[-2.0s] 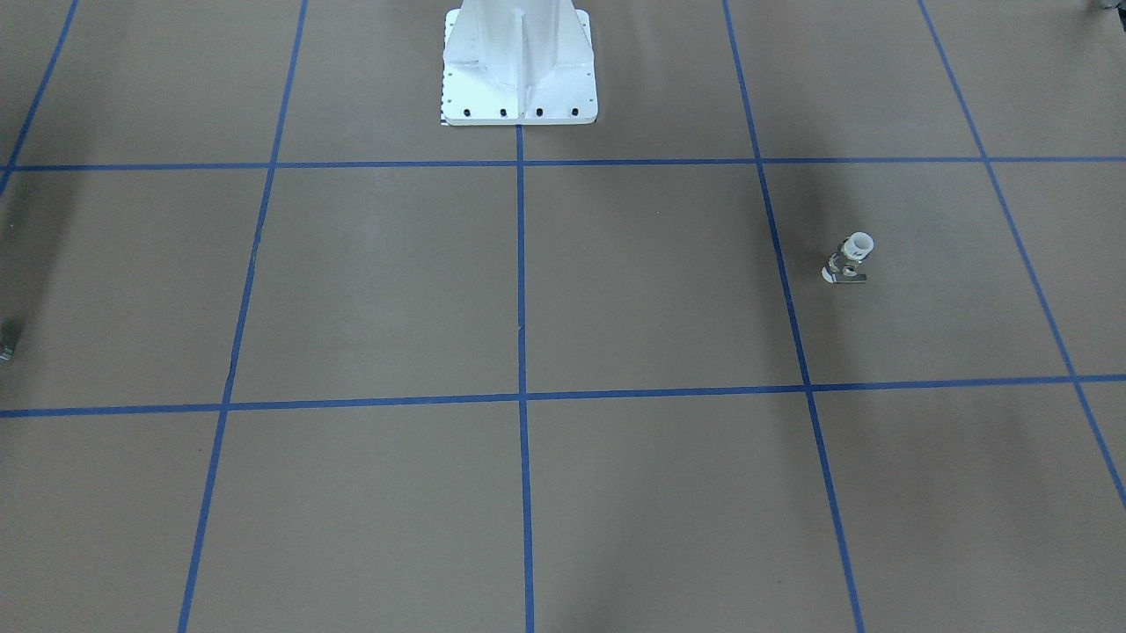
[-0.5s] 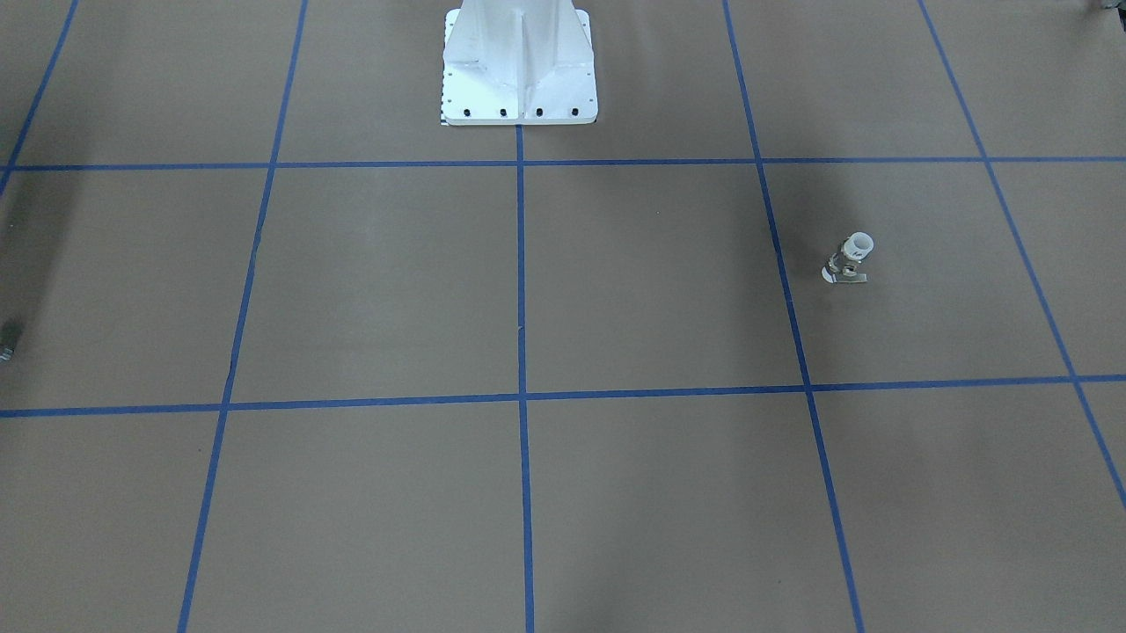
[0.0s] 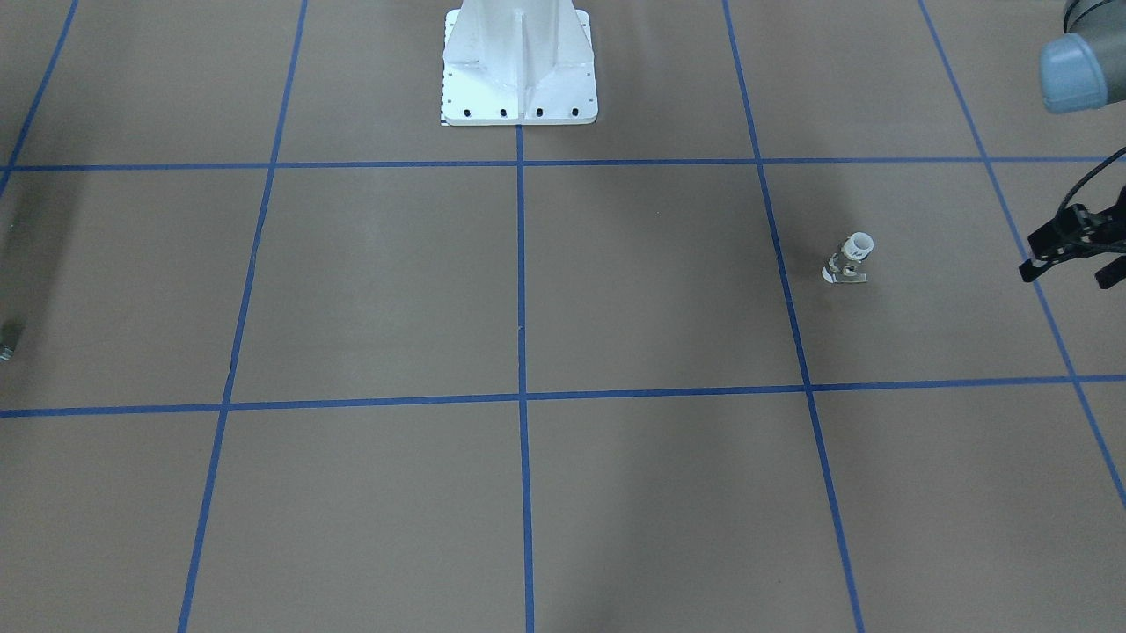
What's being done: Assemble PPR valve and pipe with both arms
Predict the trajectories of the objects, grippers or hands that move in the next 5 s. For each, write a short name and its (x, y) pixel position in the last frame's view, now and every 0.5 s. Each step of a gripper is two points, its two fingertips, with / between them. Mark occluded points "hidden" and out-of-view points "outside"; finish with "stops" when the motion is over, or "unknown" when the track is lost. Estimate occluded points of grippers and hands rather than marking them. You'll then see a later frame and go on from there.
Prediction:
white PPR valve with handle: (850, 258) (850, 258) (850, 258) (850, 258) (850, 258) (850, 258) (851, 258) (853, 257) (801, 232) (732, 200) (626, 223)
robot's left gripper: (1056, 287)/(986, 280) (924, 284)/(860, 280) (900, 276)/(839, 275) (900, 268)/(841, 266) (889, 263)/(831, 259) (884, 259)/(826, 256) (880, 258)/(827, 255) (867, 257)/(835, 255) (862, 225)/(833, 224) (760, 194)/(726, 196) (584, 227)/(550, 232)

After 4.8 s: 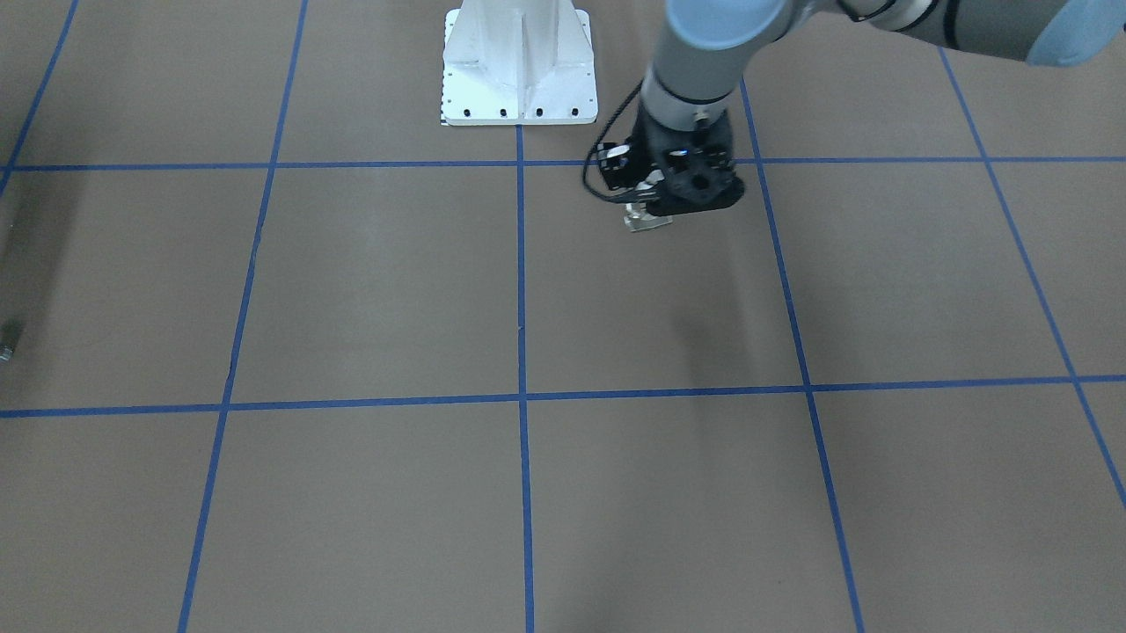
white PPR valve with handle: (647, 202) (586, 262) (524, 322) (517, 335) stops
robot's left gripper: (641, 200)/(607, 204) (541, 296)/(507, 301) (535, 321)/(503, 325) (534, 331)/(503, 335) (534, 333)/(503, 337) (538, 333)/(506, 337) (549, 328)/(489, 334) (609, 332)/(536, 335) (808, 323)/(726, 315) (840, 314)/(759, 305) (839, 313)/(759, 304)
robot's right gripper: outside outside outside outside outside outside outside outside outside outside (13, 344)/outside

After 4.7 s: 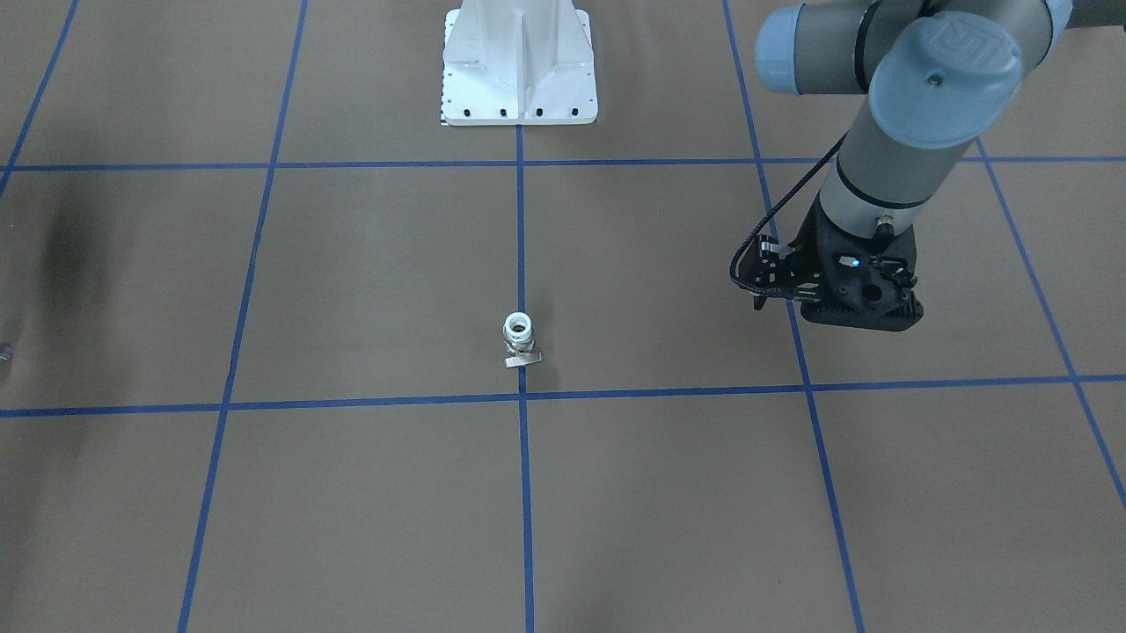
small metal pipe fitting: (3, 353) (3, 353) (3, 353) (3, 353) (3, 353) (3, 353) hidden hidden hidden (181, 357) hidden
robot's left gripper: (840, 313)/(759, 304) (839, 313)/(758, 304) (839, 313)/(758, 305) (839, 313)/(758, 304) (839, 314)/(759, 305) (840, 313)/(760, 305) (840, 314)/(760, 306) (839, 314)/(759, 306) (841, 314)/(761, 305) (891, 320)/(810, 305) (995, 337)/(914, 318)
robot's right gripper: outside (21, 344)/outside (21, 338)/outside (19, 337)/outside (17, 340)/outside (18, 342)/outside (14, 343)/outside outside outside (83, 366)/(57, 368) (332, 320)/(310, 316)

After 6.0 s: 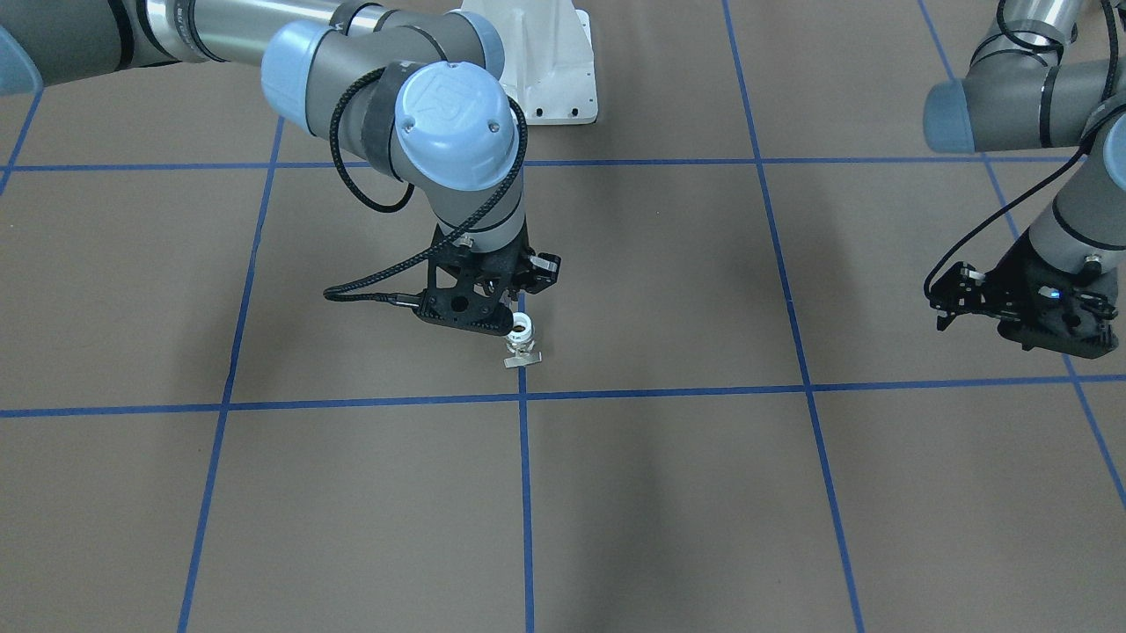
robot's right gripper: (516, 298)/(495, 295) (529, 315)/(509, 312) stops

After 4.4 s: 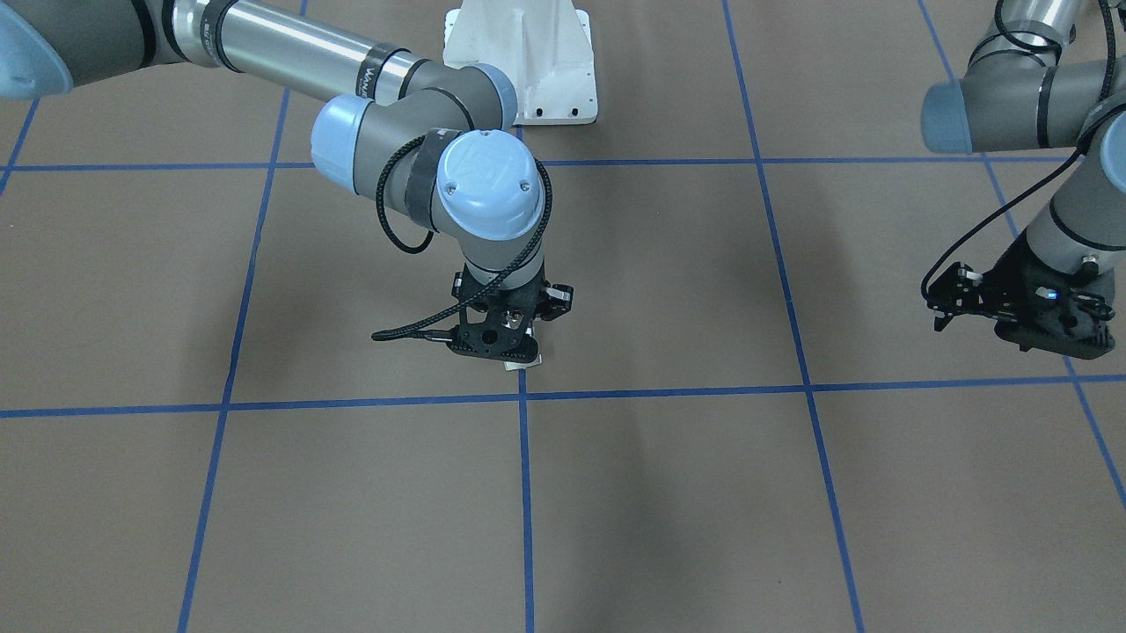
robot's left gripper: (1020, 346)/(940, 327) (1021, 346)/(941, 327) (1022, 346)/(942, 327) (1021, 346)/(941, 327) (1022, 346)/(942, 327) (1021, 346)/(941, 327) (1021, 346)/(941, 327) (1021, 346)/(942, 327) (1020, 346)/(941, 327) (1024, 344)/(944, 324) (1093, 331)/(1011, 308)
robot's right gripper: (528, 323)/(509, 321) (529, 323)/(509, 320) (545, 321)/(494, 314) (553, 320)/(485, 312) (554, 320)/(486, 311) (553, 322)/(493, 312) (528, 319)/(508, 316) (526, 319)/(506, 316) (546, 320)/(492, 311) (506, 313)/(435, 300) (275, 310)/(194, 304)

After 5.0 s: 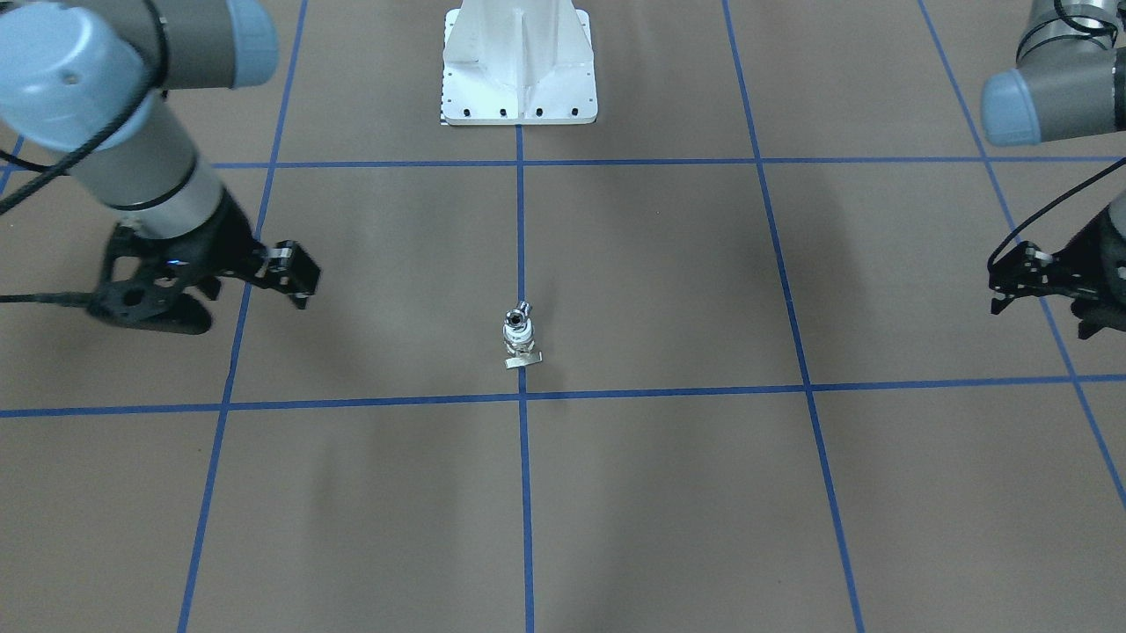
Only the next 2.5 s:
robot's left gripper: (1080, 334)/(998, 311) outside/(1123, 270) outside outside stops
robot's right gripper: (299, 307)/(219, 300) (19, 314)/outside outside outside outside outside

